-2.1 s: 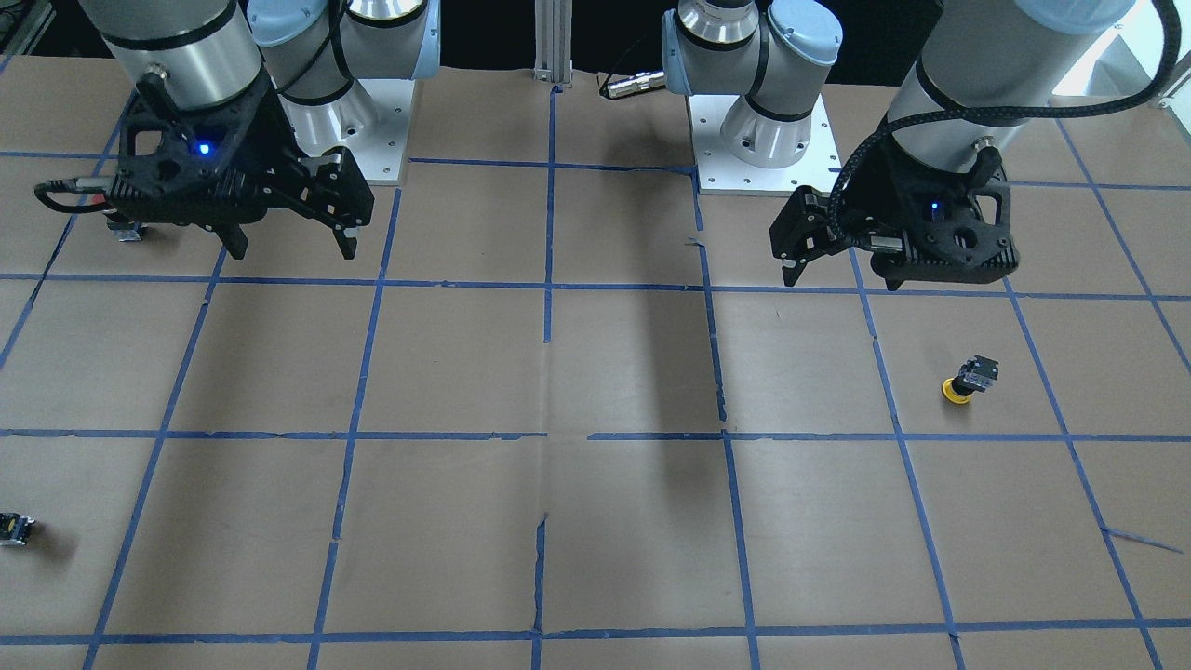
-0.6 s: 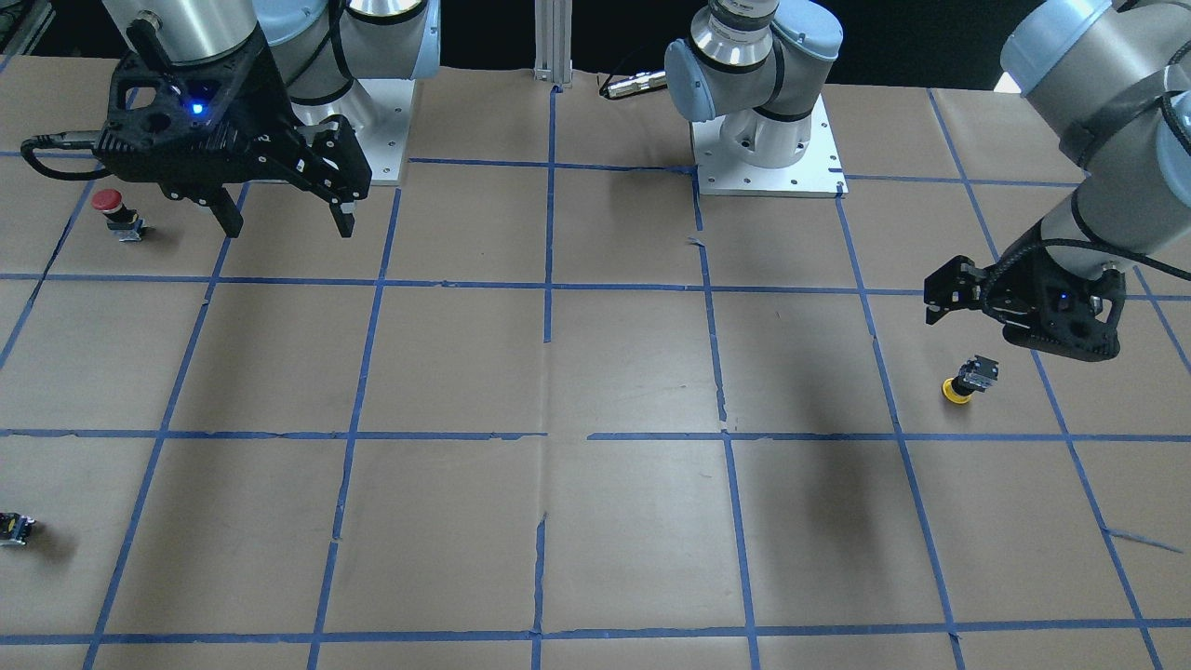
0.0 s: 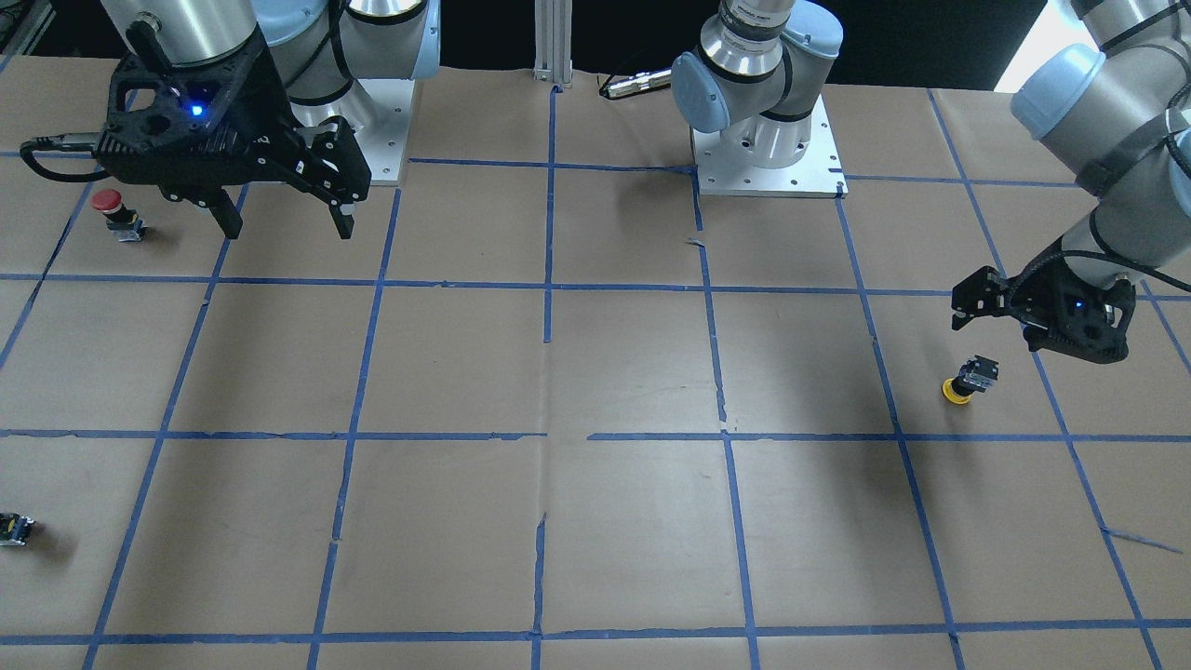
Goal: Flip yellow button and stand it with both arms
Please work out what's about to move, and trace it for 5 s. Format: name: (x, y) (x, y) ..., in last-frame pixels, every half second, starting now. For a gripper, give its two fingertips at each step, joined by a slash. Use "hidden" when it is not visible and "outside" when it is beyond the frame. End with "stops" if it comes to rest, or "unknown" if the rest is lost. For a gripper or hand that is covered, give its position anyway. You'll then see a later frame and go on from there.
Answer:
yellow push button: (970, 380) (970, 380) (970, 380) (970, 380) (922, 373) (801, 351) (684, 322) (600, 259) (531, 206) (526, 204) (521, 201)
robot's left gripper: (1022, 350)/(956, 330) (1016, 373)/(954, 348) (1006, 384)/(949, 359) (993, 382)/(952, 364) (976, 381)/(949, 369) (859, 366)/(836, 351) (701, 322)/(686, 303) (593, 257)/(590, 230) (548, 211)/(550, 181) (542, 207)/(545, 176) (536, 205)/(538, 175)
robot's right gripper: (344, 232)/(243, 232) (344, 232)/(243, 233) (345, 233)/(244, 233) (345, 235)/(244, 235) (347, 235)/(246, 235) (346, 235)/(246, 236) (346, 239)/(248, 241) (318, 241)/(241, 246) (333, 226)/(312, 236) (360, 179)/(369, 206) (436, 168)/(433, 192)

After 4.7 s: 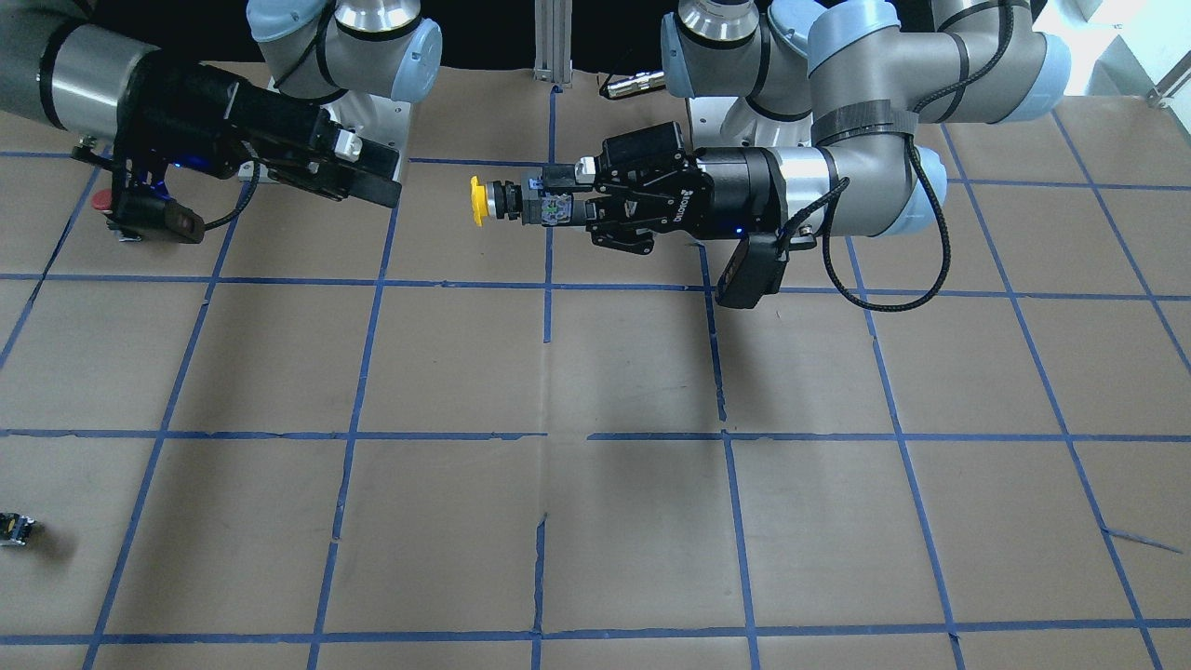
yellow push button: (523, 203) (519, 198) (516, 194) (514, 192) (514, 192) (514, 192) (461, 216) (385, 249) (308, 245) (234, 244) (155, 264)
robot's left gripper: (539, 207)/(542, 177) (534, 202)/(537, 171) (532, 198)/(535, 167) (531, 198)/(534, 167) (531, 200)/(534, 169) (533, 205)/(538, 163) (556, 216)/(560, 148) (610, 291)/(578, 244) (696, 342)/(640, 324) (767, 336)/(693, 329) (835, 275)/(748, 272)
robot's right gripper: (397, 168)/(401, 196) (467, 168)/(459, 191) (484, 168)/(479, 195) (483, 175)/(481, 203) (495, 184)/(492, 197) (494, 182)/(493, 196) (445, 214)/(441, 227) (373, 237)/(352, 254) (310, 235)/(284, 260) (229, 231)/(212, 260) (125, 254)/(111, 283)

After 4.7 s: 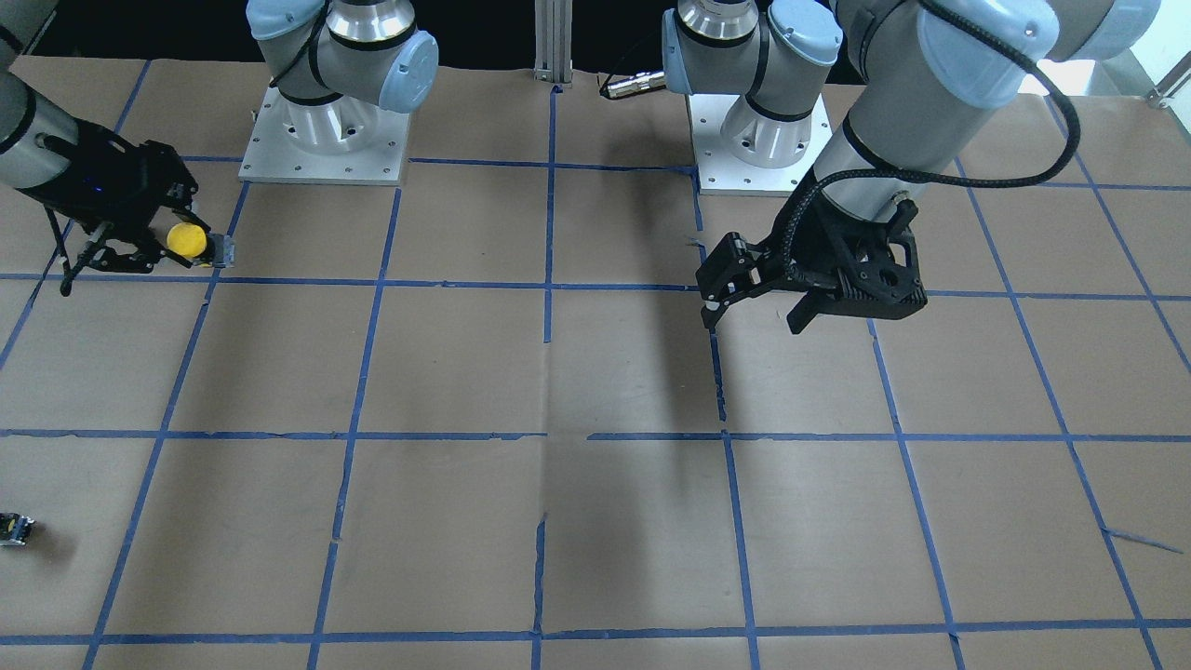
yellow push button: (199, 244) (113, 284) (59, 315) (75, 327) stops
robot's left gripper: (805, 310)/(724, 306) (838, 250)/(750, 245) (857, 239)/(766, 232) (870, 235)/(777, 232) stops
robot's right gripper: (175, 239)/(160, 269) (80, 279)/(68, 307) (52, 302)/(56, 325) (62, 317)/(78, 331) (63, 321)/(80, 334) (42, 316)/(69, 345) outside outside (72, 276)/(66, 355) (199, 236)/(177, 319) (305, 222)/(247, 297)

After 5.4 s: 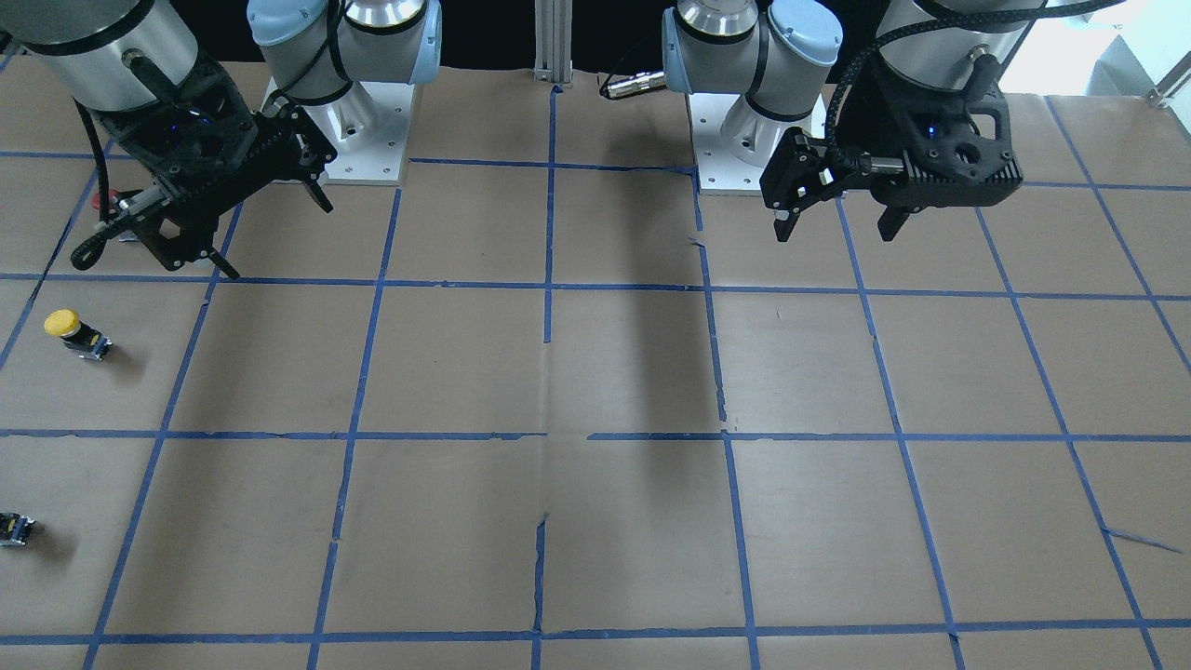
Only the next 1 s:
robot's right gripper: (325, 208)/(239, 266) (345, 198)/(244, 217) (336, 188)/(237, 188)

